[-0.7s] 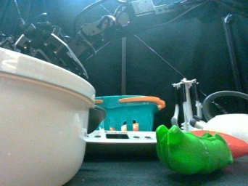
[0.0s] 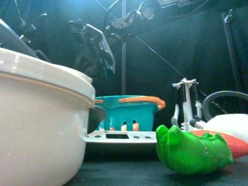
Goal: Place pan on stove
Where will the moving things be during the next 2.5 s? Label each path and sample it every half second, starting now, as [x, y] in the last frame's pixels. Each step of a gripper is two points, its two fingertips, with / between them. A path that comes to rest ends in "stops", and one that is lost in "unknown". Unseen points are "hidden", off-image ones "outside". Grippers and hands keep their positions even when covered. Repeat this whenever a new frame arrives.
cream pan with gray handle: [58, 76] [83, 84] [99, 89] [108, 97] [108, 107] [109, 116]
right gripper: [80, 80]/[86, 83] [104, 89]/[110, 92] [119, 93]/[125, 96] [126, 101]/[133, 104] [123, 108]/[134, 111] [118, 112]/[133, 114]

